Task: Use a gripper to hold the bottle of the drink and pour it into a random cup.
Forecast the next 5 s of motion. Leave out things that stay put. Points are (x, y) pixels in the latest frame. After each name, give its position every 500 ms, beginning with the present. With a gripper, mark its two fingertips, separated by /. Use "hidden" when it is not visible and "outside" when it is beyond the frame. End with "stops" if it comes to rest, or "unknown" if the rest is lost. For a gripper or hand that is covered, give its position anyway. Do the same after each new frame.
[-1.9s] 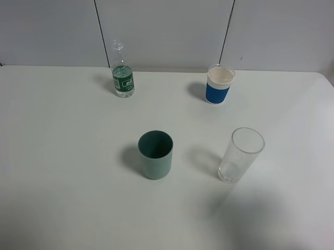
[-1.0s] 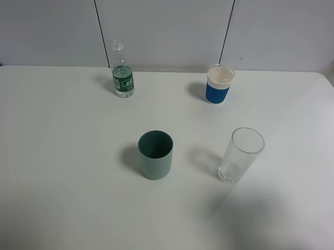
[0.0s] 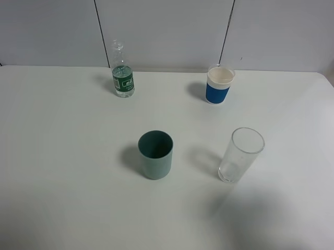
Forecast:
black robot gripper: outside outside outside outside outside (28, 94)/(10, 80) (44, 94)/(26, 79) (69, 94)/(51, 78) (90, 92)/(71, 75) (102, 86)/(83, 71) (112, 84)/(93, 69)

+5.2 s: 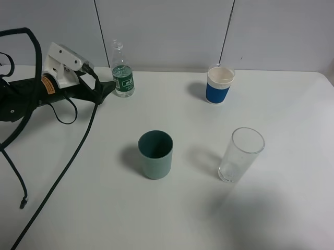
clear plastic bottle with green label: (122, 73) (122, 73) (122, 73) (122, 73) (123, 73) (125, 72) (123, 69) (120, 60) (120, 56) (123, 58) (126, 62)
black robot gripper: (116, 84)/(96, 69) (125, 84)/(105, 69) (131, 82)/(111, 68) (138, 80)/(118, 66) (142, 78)/(123, 67) (139, 78)/(125, 69) (138, 76)/(123, 67) (134, 69)/(118, 60) (134, 67)/(118, 57) (138, 70)/(121, 56) (141, 75)/(125, 55)

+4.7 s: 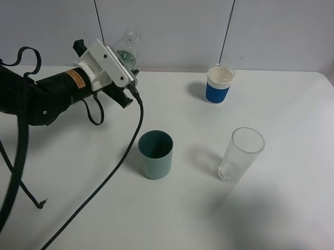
clear plastic bottle with green label: (124, 58) (127, 64) (130, 70) (134, 75) (136, 81) (137, 83) (136, 87) (135, 89) stops
black robot gripper: (139, 71)/(122, 56) (142, 76)/(127, 55) (143, 82)/(133, 54) (140, 88)/(142, 57) (137, 92)/(144, 61) (136, 94)/(146, 63) (134, 96)/(145, 65) (132, 97)/(144, 66) stops

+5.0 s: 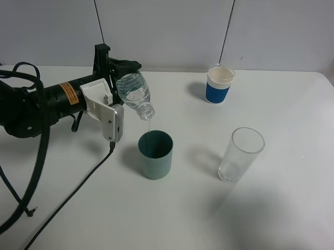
clear plastic bottle with green label: (133, 89) (133, 89) (132, 88) (131, 88) (131, 88) (131, 89) (130, 89) (130, 87) (129, 89) (128, 91) (126, 88)
black robot gripper: (130, 95)/(141, 66) (129, 95)/(141, 66) (129, 94)/(140, 65) (128, 94)/(140, 65) (128, 94)/(139, 65) (128, 95)/(139, 66) (127, 95)/(139, 66) (127, 93)/(139, 64) (125, 94)/(137, 66) (123, 96)/(136, 68) (122, 92)/(135, 66)

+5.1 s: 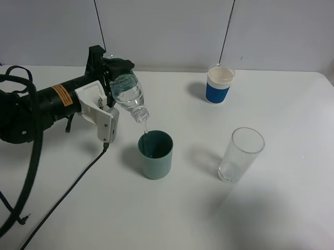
clear plastic bottle with green label: (126, 87) (126, 87) (126, 86) (126, 87) (127, 87) (127, 87) (128, 87) (130, 87) (130, 85) (128, 82) (128, 81)
black robot gripper: (122, 91)/(135, 65) (122, 90)/(135, 64) (122, 90)/(135, 64) (122, 89)/(135, 64) (121, 89)/(135, 64) (121, 88)/(135, 64) (122, 87)/(136, 64) (124, 86)/(138, 63) (123, 83)/(139, 61) (122, 79)/(138, 58) (121, 77)/(138, 57)

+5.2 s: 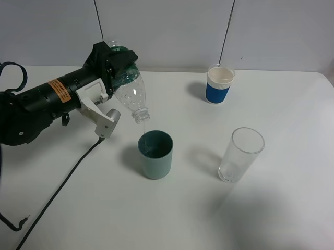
clear plastic bottle with green label: (128, 81) (127, 79) (125, 71) (119, 55) (99, 48) (100, 60) (104, 73) (106, 82) (106, 85) (106, 86) (106, 87)
black robot gripper: (121, 77)/(138, 57) (123, 80)/(135, 56) (131, 84)/(126, 56) (136, 71)/(117, 55) (121, 60)/(100, 50) (120, 71)/(101, 61) (122, 84)/(104, 73) (123, 92)/(105, 81) (124, 95)/(106, 84) (124, 97)/(106, 86) (124, 98)/(106, 86)

